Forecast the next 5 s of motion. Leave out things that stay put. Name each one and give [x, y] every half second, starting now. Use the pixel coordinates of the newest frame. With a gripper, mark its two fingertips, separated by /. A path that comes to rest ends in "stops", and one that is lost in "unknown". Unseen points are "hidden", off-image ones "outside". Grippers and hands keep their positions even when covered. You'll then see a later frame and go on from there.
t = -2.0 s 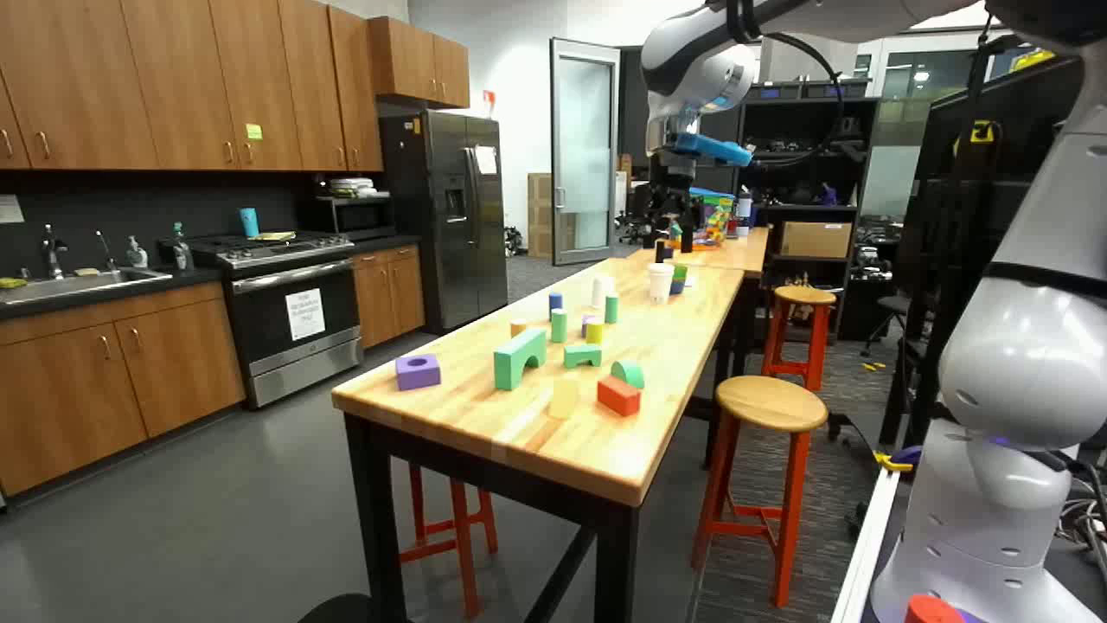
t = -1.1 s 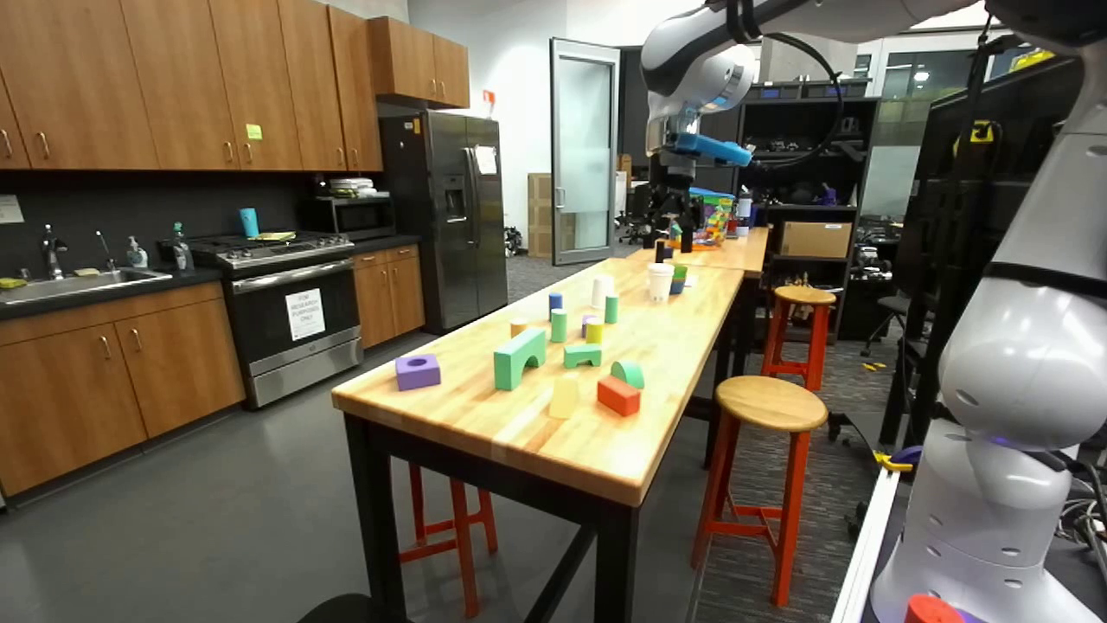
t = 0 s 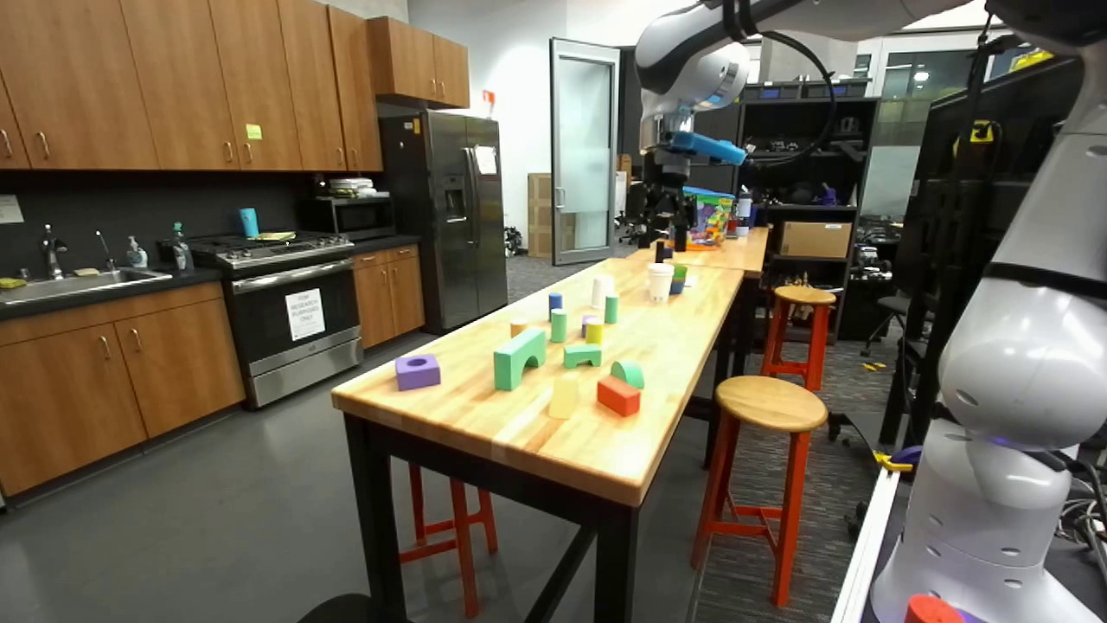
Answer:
gripper: [679, 256]/[645, 253] [659, 251]/[635, 253] [640, 247]/[619, 252] [600, 258]/[576, 261] [576, 258]/[551, 263] [554, 275]/[527, 281] [546, 276]/[518, 283] [546, 277]/[518, 284] [530, 281]/[502, 288] [515, 281]/[487, 289] [525, 283]/[497, 290]

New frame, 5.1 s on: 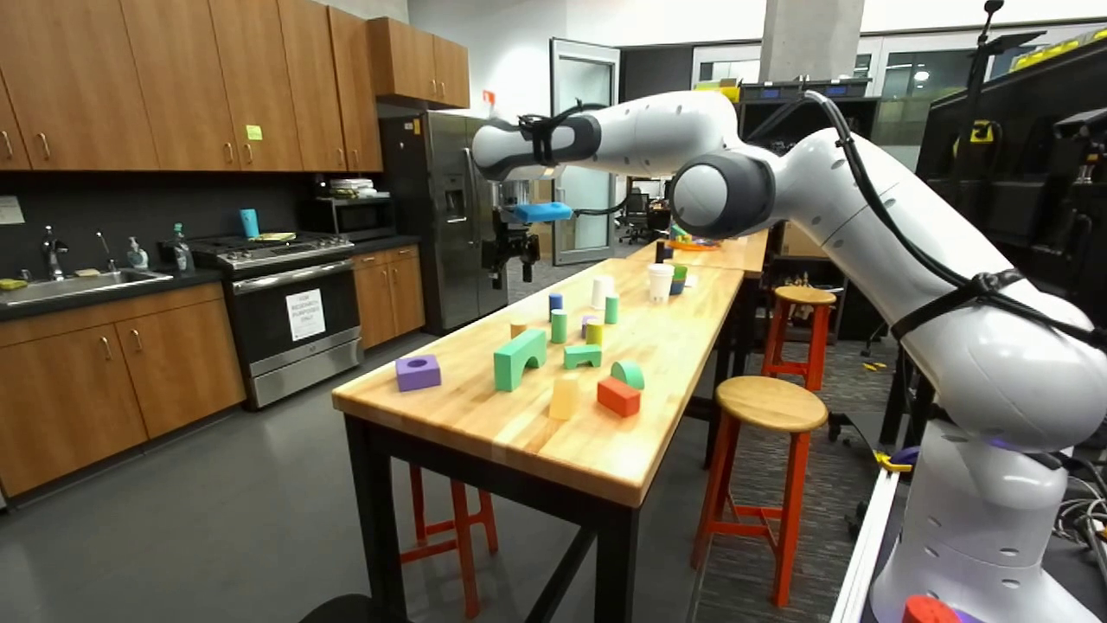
gripper: [527, 282]/[499, 289] [524, 286]/[496, 293] [523, 292]/[494, 299] [516, 298]/[487, 306] [512, 303]/[482, 311] [509, 306]/[479, 314] [505, 309]/[474, 317] [522, 303]/[492, 310] [533, 305]/[503, 312] stops

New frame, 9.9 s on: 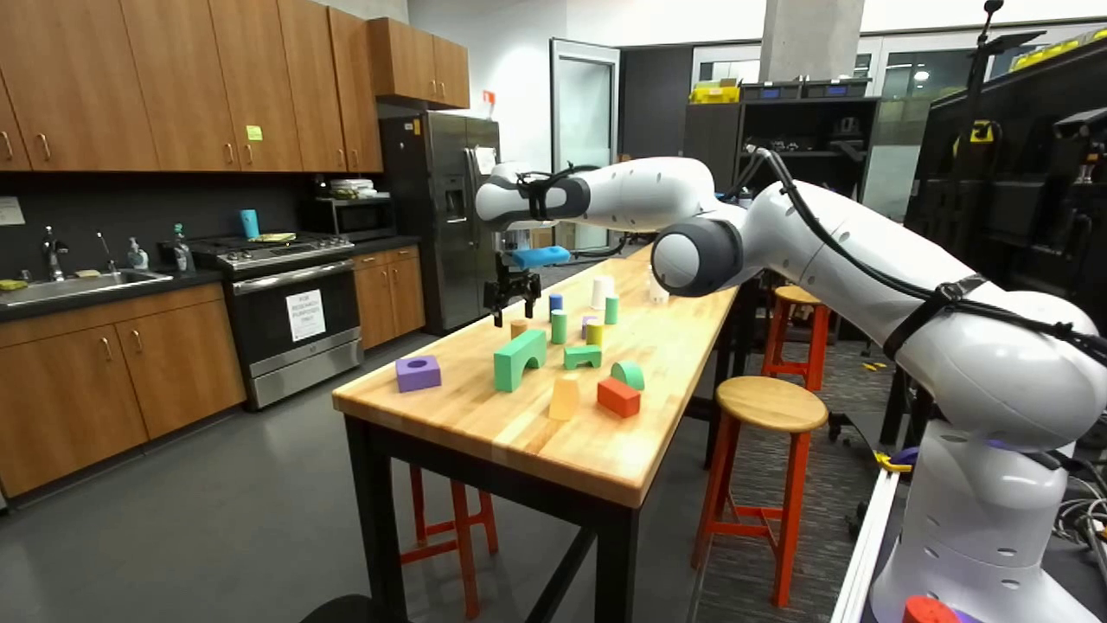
orange cylinder block: [521, 339] [521, 339] [521, 339] [521, 339] [521, 339] [521, 339] [521, 339] [521, 339] [519, 332] [522, 293] [521, 277]
gripper: [528, 318]/[500, 326] [528, 318]/[500, 326] [529, 318]/[501, 326] [531, 316]/[503, 324] [532, 318]/[504, 326] [534, 320]/[506, 328] [531, 324]/[508, 330] [525, 328]/[513, 332] [525, 322]/[513, 326] [530, 283]/[518, 285] [528, 266]/[516, 268]

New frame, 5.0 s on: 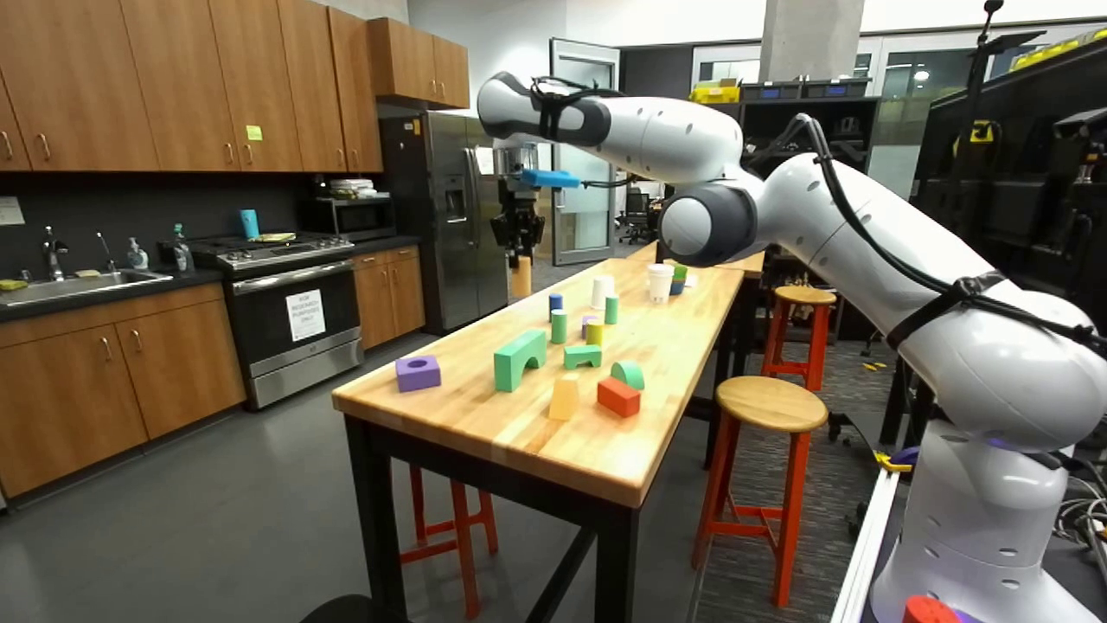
orange cylinder block: [521, 277] [517, 285] [516, 291] [515, 295] [514, 298] [508, 299] [500, 298] [495, 299] [491, 294] stops
gripper: [528, 266]/[516, 268] [523, 277]/[511, 279] [523, 282]/[511, 285] [522, 284]/[511, 287] [521, 286]/[510, 288] [515, 289]/[504, 291] [507, 288]/[494, 289] [503, 290]/[490, 291] [499, 285]/[486, 287] [500, 275]/[487, 277] [500, 275]/[487, 277]

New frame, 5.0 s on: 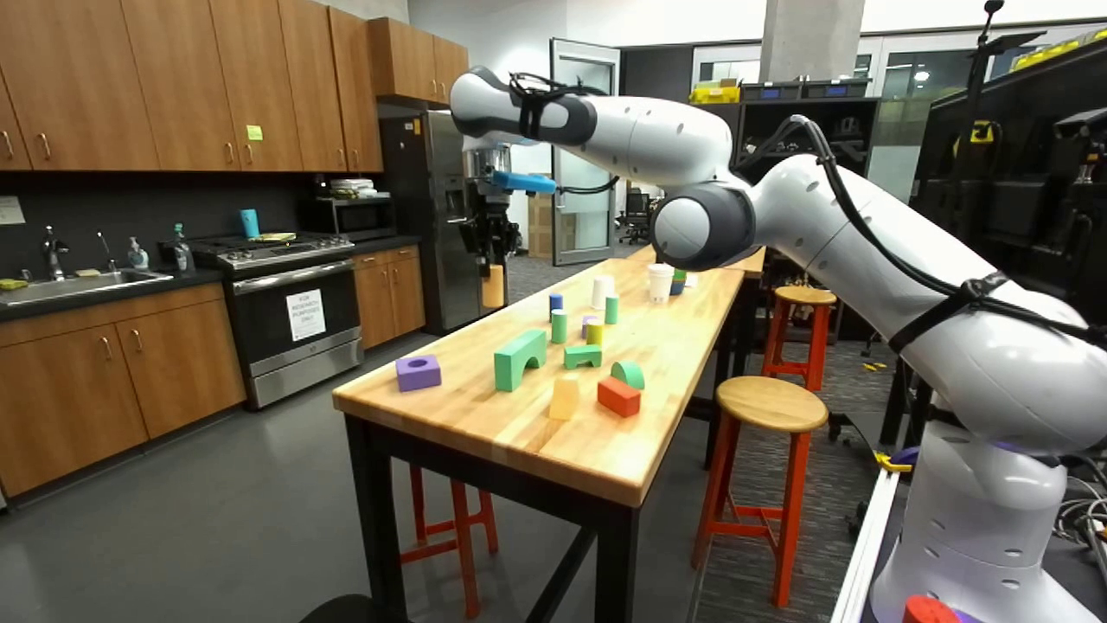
orange cylinder block: [493, 286] [490, 289] [495, 293] [506, 295] [512, 297] [511, 299] [509, 304] [509, 316] [508, 319] [503, 310] [498, 303]
gripper: [500, 275]/[487, 277] [499, 278]/[486, 280] [503, 282]/[490, 285] [514, 284]/[501, 287] [519, 286]/[507, 288] [518, 287]/[505, 290] [516, 291]/[503, 293] [517, 307]/[504, 310] [512, 306]/[500, 309] [506, 294]/[493, 297] [506, 292]/[493, 295]

